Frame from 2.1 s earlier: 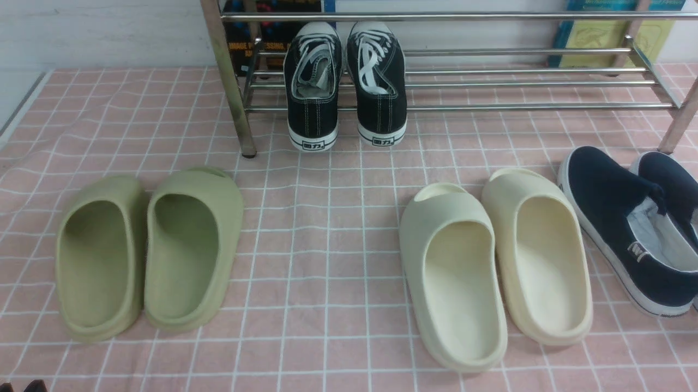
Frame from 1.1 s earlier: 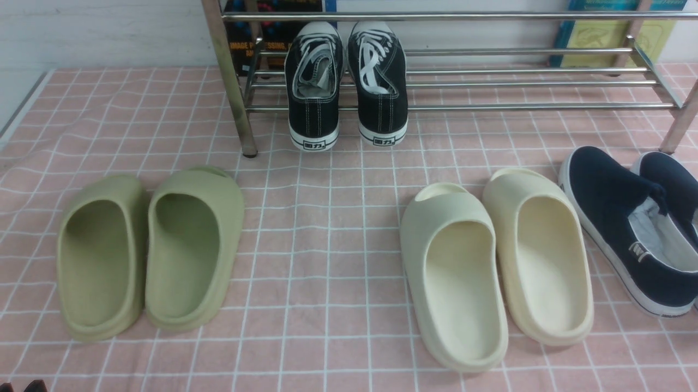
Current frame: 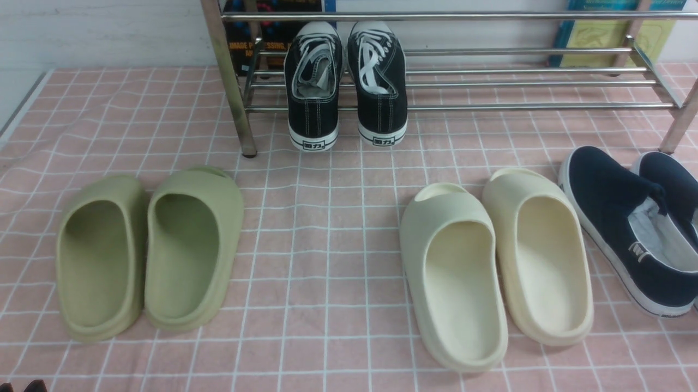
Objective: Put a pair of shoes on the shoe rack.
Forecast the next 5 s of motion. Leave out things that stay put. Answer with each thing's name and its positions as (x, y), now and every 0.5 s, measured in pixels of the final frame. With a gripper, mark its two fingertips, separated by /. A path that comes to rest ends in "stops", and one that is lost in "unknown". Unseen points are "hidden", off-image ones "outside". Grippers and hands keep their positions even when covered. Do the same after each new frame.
navy canvas shoe: (631, 229) (631, 229) (631, 229) (631, 229) (622, 192) (610, 147) (592, 102) (548, 62) (536, 76) stops
robot's right gripper: outside outside outside (647, 253)/(685, 238) (643, 266)/(647, 265) (643, 167)/(647, 166) (582, 119)/(586, 118) (542, 79)/(546, 78) (534, 77)/(563, 71) (627, 107)/(672, 98) (679, 299)/outside

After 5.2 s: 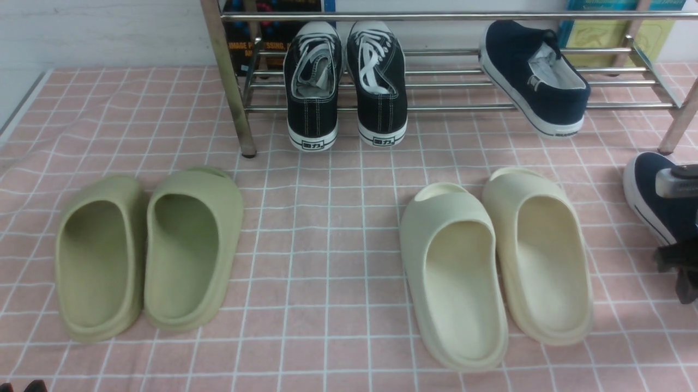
navy canvas shoe: (688, 226) (688, 226) (688, 226) (672, 197) (646, 148) (620, 98) (604, 78) (595, 77) stops
robot's right gripper: (682, 298)/outside (697, 261)/outside (692, 289)/outside (696, 207)/outside (664, 170)/(667, 169) (626, 133)/(629, 133) (588, 112)/(591, 111) (585, 100)/(616, 91) (628, 90)/(635, 88) outside outside

